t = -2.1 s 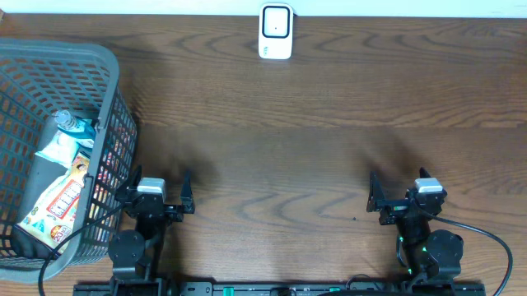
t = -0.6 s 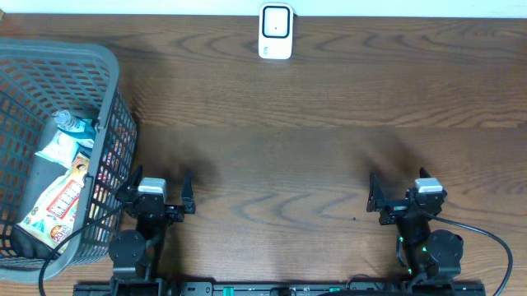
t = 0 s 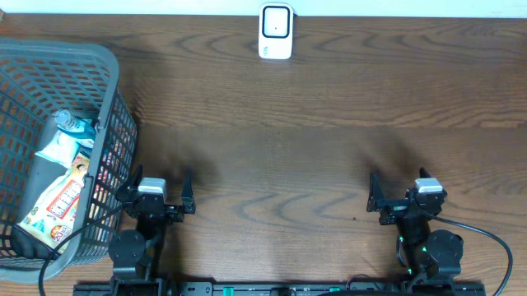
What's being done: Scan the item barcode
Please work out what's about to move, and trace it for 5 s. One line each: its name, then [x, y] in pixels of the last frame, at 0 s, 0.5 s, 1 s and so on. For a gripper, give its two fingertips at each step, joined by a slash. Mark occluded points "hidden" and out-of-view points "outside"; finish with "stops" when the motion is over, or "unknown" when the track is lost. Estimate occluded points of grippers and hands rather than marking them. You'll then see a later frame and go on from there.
robot's left gripper: [143, 166]/[188, 171] [142, 166]/[186, 170] [164, 166]/[204, 177] [157, 151]/[201, 165] [165, 145]/[206, 153] [120, 130]/[170, 124] [77, 136]/[130, 116] [45, 154]/[92, 120] [29, 182]/[63, 137] [25, 196]/[53, 149] [29, 195]/[56, 151]

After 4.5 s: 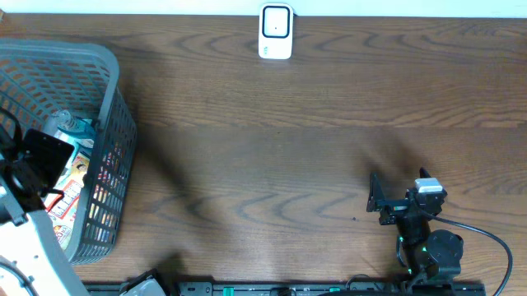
yellow snack bag: [60, 204] [60, 204] [60, 204] [60, 204] [60, 204] [58, 200] [56, 187] [61, 195] [66, 203] hidden hidden
robot's left gripper: [25, 195]/[53, 148] [30, 194]/[57, 150] [19, 205]/[40, 159] [47, 211]/[59, 170] [87, 224]/[72, 192] [70, 205]/[70, 203] [18, 154]/[18, 153] [12, 134]/[13, 133] [49, 101]/[49, 100] [129, 92]/[130, 92] [145, 101]/[166, 98]

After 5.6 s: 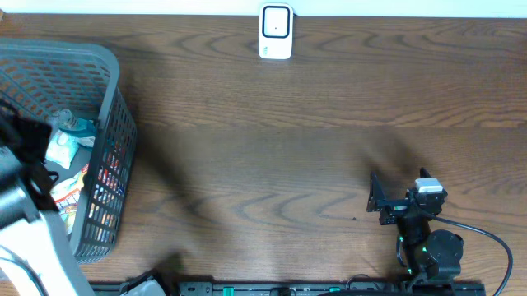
yellow snack bag: [66, 203] [66, 203] [63, 201] [52, 177] [54, 127] [98, 70] [223, 58] [285, 70] [287, 105] [285, 151] [287, 157]
robot's left gripper: [5, 186]/[20, 134] [41, 220]/[37, 178] [77, 217]/[75, 192] [68, 193]/[68, 191] outside [119, 64]/[120, 64] [261, 60]/[261, 64] [287, 80]/[287, 81] [294, 105]/[294, 105] [269, 151]/[293, 159] [197, 60]/[247, 70]

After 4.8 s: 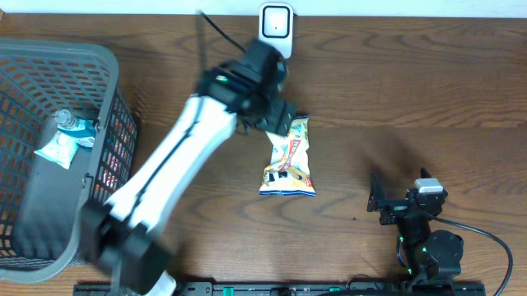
blue mouthwash bottle: [79, 130] hidden [79, 130] [79, 130] [80, 128] [74, 113] [59, 61] [208, 69] [298, 108] [316, 128] [316, 131]
robot's left gripper: [252, 107]/[288, 120] [56, 78]/[106, 52] [41, 118]/[74, 86] [65, 138]/[94, 107] [81, 127]/[87, 120] [60, 113]/[68, 103] [58, 80]/[67, 70] [208, 70]/[219, 65] [288, 105]/[298, 102] [306, 118]/[316, 116] [306, 118]/[316, 116]

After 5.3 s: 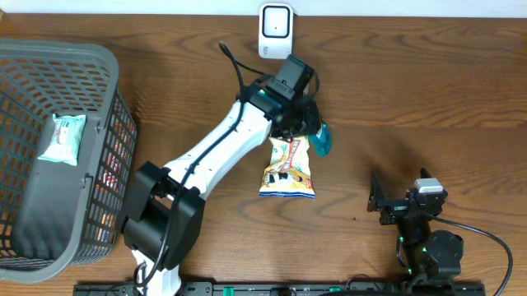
blue mouthwash bottle: [317, 132] [329, 138] [342, 132] stops
robot's left gripper: [306, 127]/[318, 125] [298, 134]/[330, 133] [252, 90]/[298, 96] [71, 76]/[127, 52] outside/[25, 102] [2, 168]/[19, 121] [23, 173]/[39, 131] [29, 170]/[45, 131] [40, 169]/[56, 133] [65, 155]/[73, 141] [67, 153]/[68, 152]

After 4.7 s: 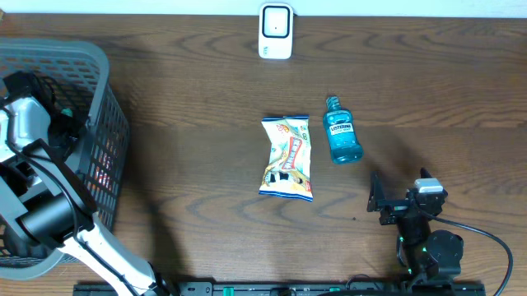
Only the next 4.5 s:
mint green wipes pack: [57, 133] [56, 136] [56, 136] [56, 136] [63, 134] [35, 105] hidden [103, 68] [206, 78] [246, 101]
robot's left gripper: [69, 149]/[70, 148] [45, 137]/[45, 136] [17, 135]/[51, 110] [37, 141]/[74, 129] [57, 141]/[64, 138] [27, 114]/[35, 109] [1, 89]/[11, 83] [114, 67]/[124, 66] [202, 78]/[211, 79] [244, 100]/[252, 102]

